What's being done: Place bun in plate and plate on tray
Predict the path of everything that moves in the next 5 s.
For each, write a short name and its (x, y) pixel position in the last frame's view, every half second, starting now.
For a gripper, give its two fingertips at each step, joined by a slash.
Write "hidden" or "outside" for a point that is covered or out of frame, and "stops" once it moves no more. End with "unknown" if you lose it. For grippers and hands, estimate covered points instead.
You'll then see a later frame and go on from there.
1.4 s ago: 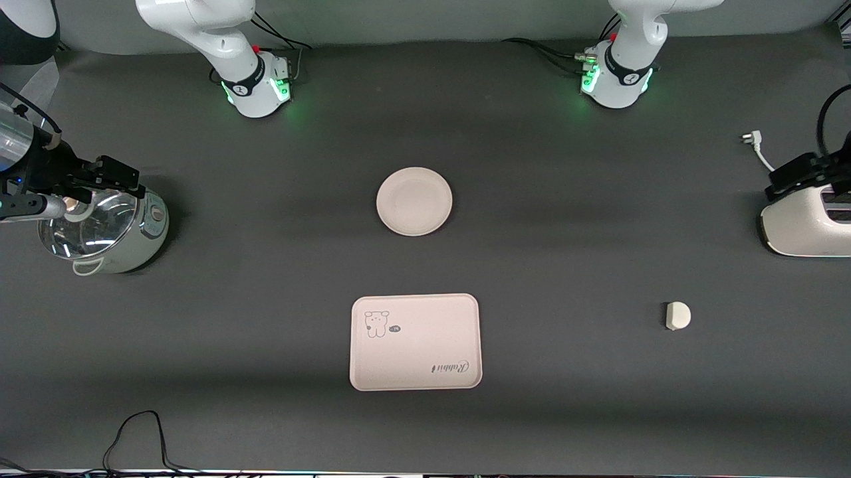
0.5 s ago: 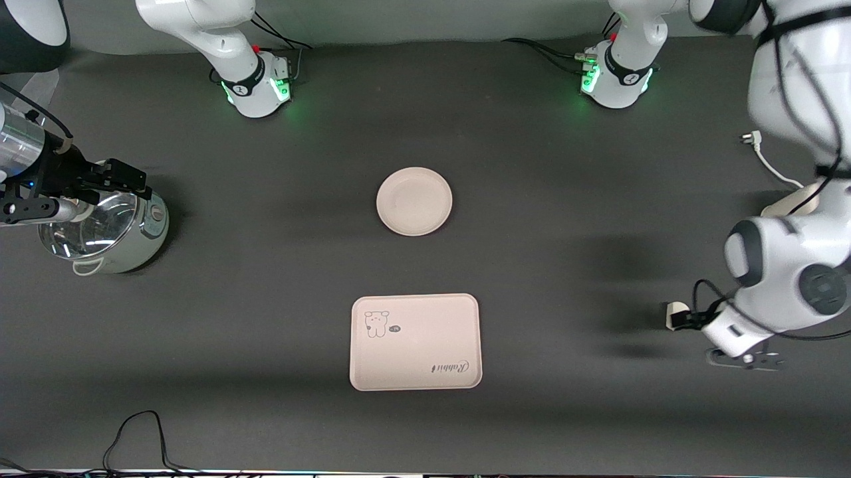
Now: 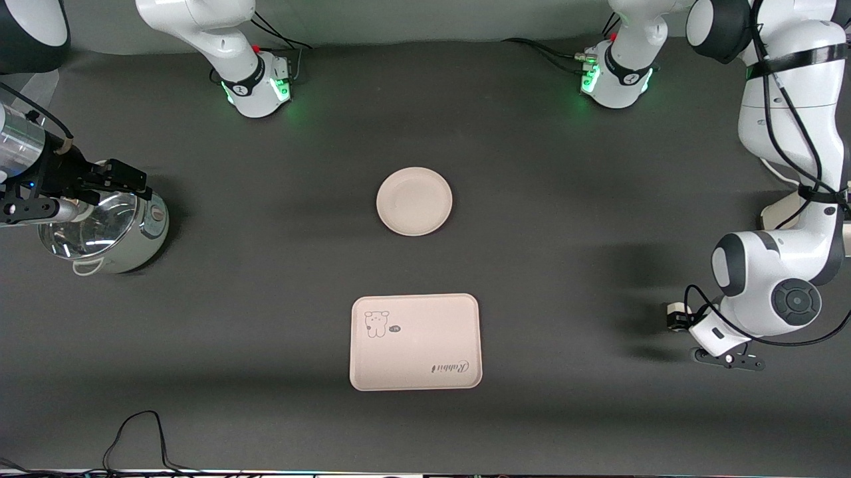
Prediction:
small white bun: (678, 315) (597, 285) (516, 255) hidden hidden hidden hidden (406, 203) stops
robot's left gripper: (673, 326)/(705, 330) (684, 322)/(689, 323) (612, 300)/(616, 300) (430, 229)/(433, 228) (403, 206)/(406, 205) (399, 210)/(426, 204) (428, 215)/(467, 208) (564, 264)/(612, 251) (690, 266)/(743, 254) (743, 221)/(799, 214) (744, 197)/(802, 193)
robot's right gripper: (101, 200)/(149, 196) (103, 201)/(151, 197) (110, 201)/(156, 196) (133, 203)/(178, 196) (156, 211)/(197, 205) (201, 205)/(238, 198) (268, 203)/(301, 196) (303, 203)/(332, 199) (342, 205)/(370, 203) (361, 207)/(388, 206) (367, 205)/(392, 204)

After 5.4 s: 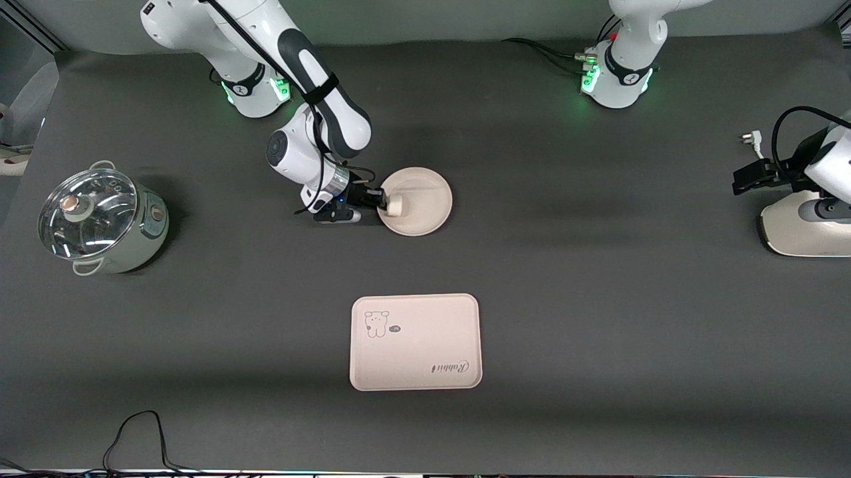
small white bun: (395, 206) (405, 224) (390, 230) (374, 236) (364, 252) (376, 312) (390, 358) (404, 359) stops
round cream plate: (414, 200) (415, 212) (401, 216) (388, 221) (380, 236) (393, 297) (408, 346) (421, 349) stops
robot's left gripper: (737, 190)/(792, 187) (734, 188)/(787, 186) (742, 188)/(794, 185) (746, 187)/(798, 183) (740, 182)/(792, 179) (737, 194)/(789, 191) (721, 194)/(773, 193) (723, 194)/(776, 194) (723, 194)/(775, 194) (714, 194)/(766, 195) (709, 194)/(761, 196)
robot's right gripper: (377, 207)/(386, 207) (382, 209)/(384, 209) (377, 216)/(378, 216) (360, 220)/(362, 219) (331, 229)/(333, 229) (354, 293)/(357, 294) (373, 337)/(374, 337) (384, 337)/(385, 337) (380, 336)/(387, 338) (355, 331)/(383, 339) (265, 298)/(308, 298)

